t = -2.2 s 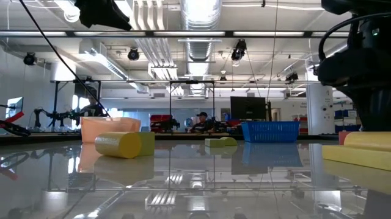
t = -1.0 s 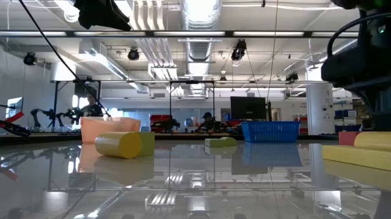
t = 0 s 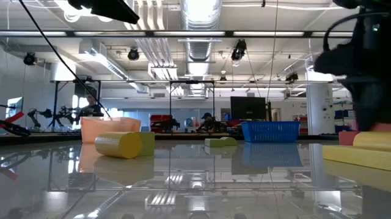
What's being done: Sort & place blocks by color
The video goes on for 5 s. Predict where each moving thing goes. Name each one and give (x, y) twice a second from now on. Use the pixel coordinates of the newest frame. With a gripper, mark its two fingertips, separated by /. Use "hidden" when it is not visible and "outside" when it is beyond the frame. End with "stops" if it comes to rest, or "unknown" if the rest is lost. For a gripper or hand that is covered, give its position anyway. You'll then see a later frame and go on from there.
flat red block: (374, 127) (259, 61) (221, 21) (202, 7) (197, 7) (194, 7) (188, 18) (157, 57) (130, 86) (115, 105) (116, 111)
robot's left gripper: (138, 19)/(137, 21) (149, 4)/outside outside (191, 16)/(190, 5) (195, 17)/(195, 5) (194, 18)/(195, 10) (191, 27)/(192, 20) (144, 70)/(148, 69) (111, 92)/(112, 94) (109, 107)/(105, 108) (111, 111)/(108, 111)
robot's right gripper: (363, 128)/(375, 128) (247, 54)/(252, 58) (217, 13)/(217, 20) outside/(200, 2) outside/(194, 2) outside/(194, 1) outside/(194, 10) (211, 12)/(216, 23) (224, 8)/(229, 15) (226, 12)/(230, 18) (226, 12)/(230, 18)

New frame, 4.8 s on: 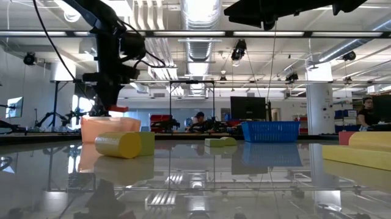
rounded green block: (228, 141) (228, 141) (228, 141) (228, 141) (228, 141) (228, 141) (228, 141) (228, 141) (228, 135) (221, 107) (195, 54)
robot's left gripper: (112, 109)/(109, 109) (111, 117)/(107, 118) (111, 120)/(106, 122) (114, 105)/(111, 106) (142, 60)/(142, 58) (148, 44)/(148, 41) (149, 47)/(148, 43) (149, 46)/(149, 43) (150, 44)/(150, 40) (157, 39)/(156, 34) (175, 38)/(175, 30)
robot's right gripper: (226, 12)/(230, 18) (226, 13)/(230, 18) (226, 13)/(230, 18) (226, 18)/(230, 23) (227, 31)/(231, 38) (238, 82)/(238, 84) (234, 123)/(230, 121) (231, 140)/(227, 137) (228, 141)/(226, 140) (224, 108)/(223, 107) (193, 42)/(193, 45)

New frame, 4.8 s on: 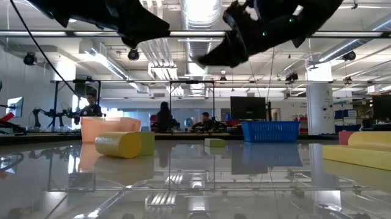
rounded green block: (199, 61) (188, 44) (188, 43) (189, 44) (189, 44) (189, 44) hidden hidden hidden hidden hidden
robot's left gripper: (169, 34)/(169, 28) (183, 38)/(179, 26) (188, 44)/(188, 35) (189, 43)/(189, 36) (188, 42)/(188, 39) (188, 43)/(188, 39) (186, 49)/(185, 44) (137, 23)/(134, 12) outside outside outside
robot's right gripper: (200, 58)/(200, 60) (189, 43)/(189, 46) (188, 40)/(189, 43) (188, 40)/(189, 43) (189, 44)/(190, 49) (194, 43)/(196, 51) (207, 44)/(210, 48) (212, 32)/(215, 36) stops

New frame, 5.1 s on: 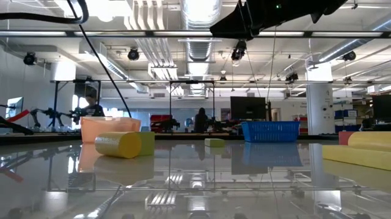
yellow cylinder block: (379, 142) (379, 142) (379, 142) (379, 142) (379, 142) (379, 142) (379, 142) (379, 142) (382, 142) (387, 142) (365, 122)
robot's left gripper: outside outside (23, 50)/outside (118, 18)/(109, 17) (123, 20)/(121, 24) (120, 20)/(120, 27) (120, 19)/(119, 27) stops
robot's right gripper: (212, 29)/(214, 33) (212, 29)/(214, 33) (212, 24)/(213, 29) (214, 31)/(216, 38) (218, 41)/(221, 49) (243, 67)/(252, 76) (310, 81)/(330, 86) (368, 115)/outside (385, 145)/outside (386, 153)/outside (378, 131)/(386, 127)

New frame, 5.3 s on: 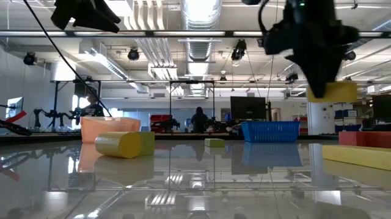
yellow cylinder block: (332, 92) (277, 91) (264, 99) (263, 111) hidden hidden hidden hidden hidden hidden hidden
robot's right gripper: (320, 96)/(326, 94) (275, 93)/(276, 91) (262, 101)/(261, 99) (261, 110)/(260, 108) (264, 124)/(262, 122) (263, 124)/(261, 122) (263, 124)/(261, 122) (251, 113)/(250, 110) (229, 98)/(233, 98) (212, 81)/(223, 82) (207, 108)/(220, 110)

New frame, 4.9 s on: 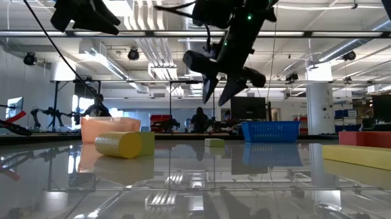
flat green rectangular block: (214, 143) (214, 143) (211, 143) (207, 140) (205, 113) (188, 67) (187, 35) (186, 17) (187, 19) (187, 21) (187, 22)
robot's left gripper: (119, 24)/(118, 31) (119, 24)/(118, 32) (119, 24)/(118, 32) (119, 24)/(118, 32) (122, 25)/(120, 30) (132, 21)/(132, 23) outside outside (193, 9)/(198, 5) (194, 9)/(198, 7) (194, 10)/(197, 9)
robot's right gripper: (207, 102)/(220, 104) (208, 125)/(222, 127) (201, 142)/(215, 142) (203, 137)/(210, 136) (201, 112)/(206, 110) (185, 64)/(187, 66) (183, 24)/(184, 25) (185, 13)/(184, 15) (185, 14)/(184, 16) (185, 15)/(184, 17) (188, 28)/(187, 32)

